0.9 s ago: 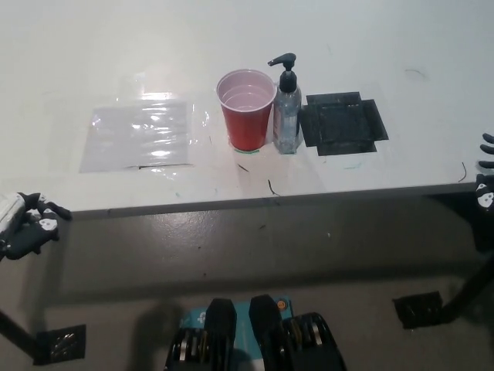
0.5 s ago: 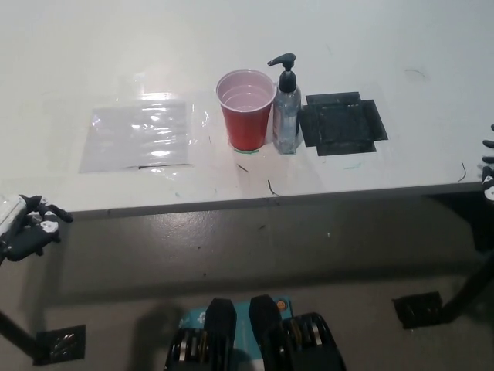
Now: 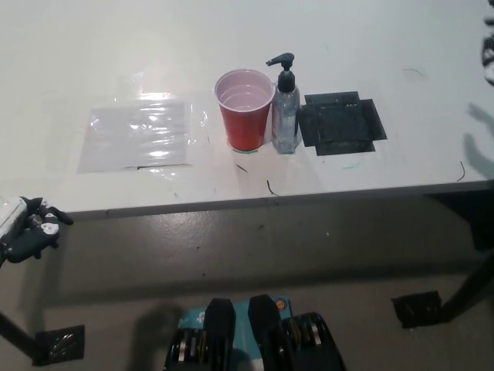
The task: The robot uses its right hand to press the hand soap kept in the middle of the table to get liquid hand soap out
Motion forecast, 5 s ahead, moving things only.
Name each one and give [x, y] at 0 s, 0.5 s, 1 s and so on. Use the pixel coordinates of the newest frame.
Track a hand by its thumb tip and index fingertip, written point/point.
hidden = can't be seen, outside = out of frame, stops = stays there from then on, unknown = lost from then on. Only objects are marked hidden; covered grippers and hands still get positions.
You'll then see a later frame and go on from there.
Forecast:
left hand: [49, 216]/[72, 223] [52, 218]/[73, 226] [57, 207]/[79, 222] [58, 199]/[81, 220] [60, 189]/[81, 214] [62, 179]/[84, 204] [62, 168]/[84, 194] [65, 162]/[86, 188] [67, 151]/[87, 177] [66, 143]/[86, 169] [65, 148]/[85, 175]
right hand: [488, 39]/[486, 21] [371, 2]/[386, 0] [311, 60]/[296, 0] [287, 102]/[255, 19] [276, 129]/[238, 50] [277, 131]/[234, 57] [283, 134]/[240, 60] [279, 136]/[240, 60] [275, 136]/[238, 60] stops

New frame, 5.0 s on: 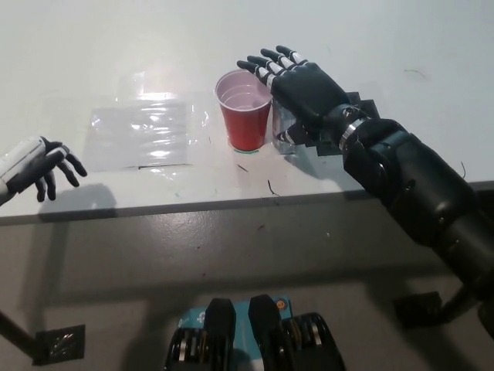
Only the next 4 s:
left hand: [65, 148]/[85, 175] [61, 173]/[80, 199] [60, 186]/[80, 212] [56, 196]/[77, 221] [53, 198]/[77, 222] [50, 195]/[74, 219] [48, 190]/[74, 211] [52, 194]/[76, 205] [55, 199]/[78, 206]
right hand: [278, 138]/[238, 63] [290, 128]/[243, 53] [285, 82]/[244, 2] [341, 58]/[333, 9] [426, 111]/[447, 54] [456, 176]/[488, 129] [458, 201]/[487, 169] [469, 198]/[485, 170] [473, 198]/[480, 171]

